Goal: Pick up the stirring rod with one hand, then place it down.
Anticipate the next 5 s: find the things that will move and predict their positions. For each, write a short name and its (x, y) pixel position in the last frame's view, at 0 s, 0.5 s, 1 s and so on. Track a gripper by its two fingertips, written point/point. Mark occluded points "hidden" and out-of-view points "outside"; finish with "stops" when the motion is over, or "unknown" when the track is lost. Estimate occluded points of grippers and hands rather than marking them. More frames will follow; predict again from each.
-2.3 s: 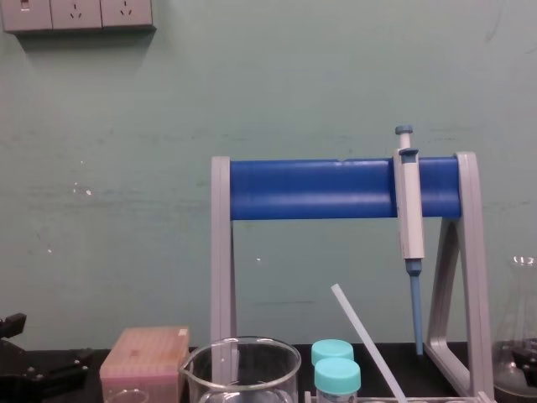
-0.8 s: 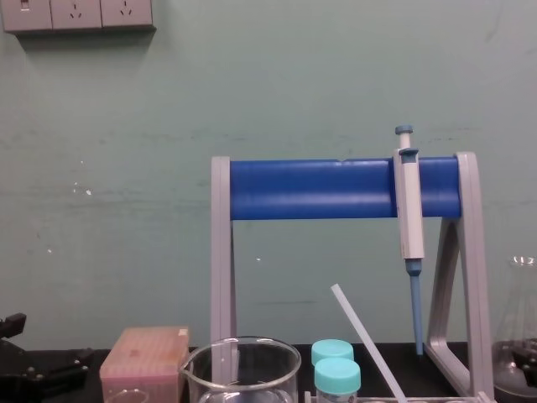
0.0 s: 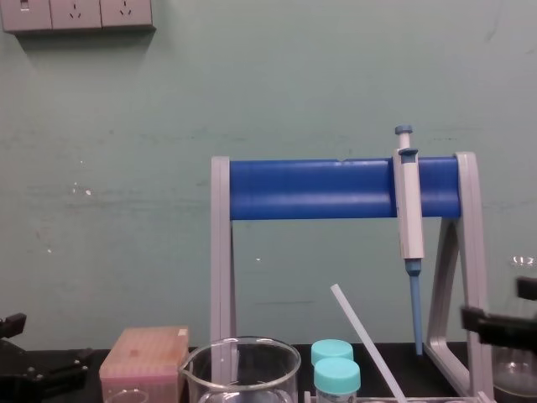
translucent white stirring rod: (394, 386) (394, 386) (394, 386) (394, 386) (394, 386) (394, 386) (399, 371) (422, 293) (444, 215) (467, 151) (473, 155)
right black gripper: (466, 318)/(520, 287) (378, 300)/(425, 278) (321, 319)/(367, 296) (305, 329)/(347, 305) (309, 324)/(343, 305) (315, 320)/(338, 307) (334, 299)/(341, 293) (371, 213)/(377, 208) (407, 127)/(413, 122) (439, 57)/(446, 51) (444, 62)/(450, 56)

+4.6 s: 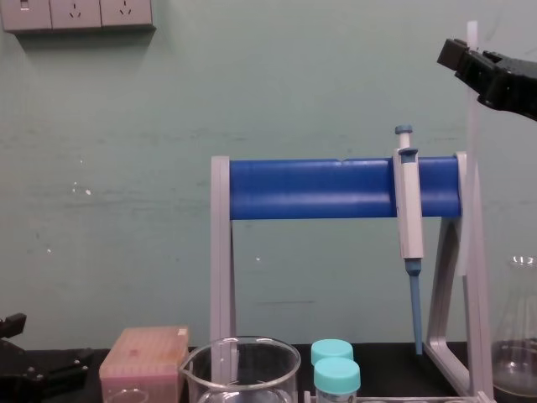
translucent white stirring rod: (471, 149) (473, 157) (469, 163) (467, 167) (465, 171) (464, 175) (460, 183) (455, 192) (450, 201) (440, 270) (417, 303)
right black gripper: (443, 55)/(450, 49) (444, 64)/(451, 58) (439, 70)/(446, 64) (437, 74)/(443, 68) (434, 79)/(441, 73) (433, 83)/(440, 77) (428, 89)/(435, 83) (422, 95)/(429, 89) (416, 101)/(424, 95) (401, 171)/(408, 165) (374, 207)/(382, 200)

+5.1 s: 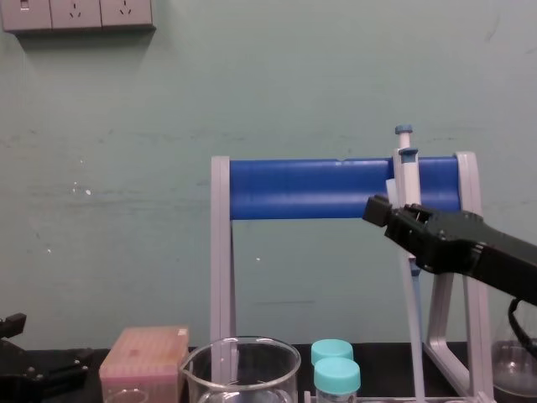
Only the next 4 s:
translucent white stirring rod: (412, 307) (404, 343) (404, 362) (403, 370) (400, 373) (394, 387) stops
right black gripper: (368, 212)/(376, 205) (357, 250)/(364, 243) (356, 274)/(364, 267) (353, 284)/(364, 276) (349, 284)/(365, 275) (336, 286)/(369, 270) (347, 301)/(390, 280) (482, 316)/(534, 287) (504, 341)/(535, 319)

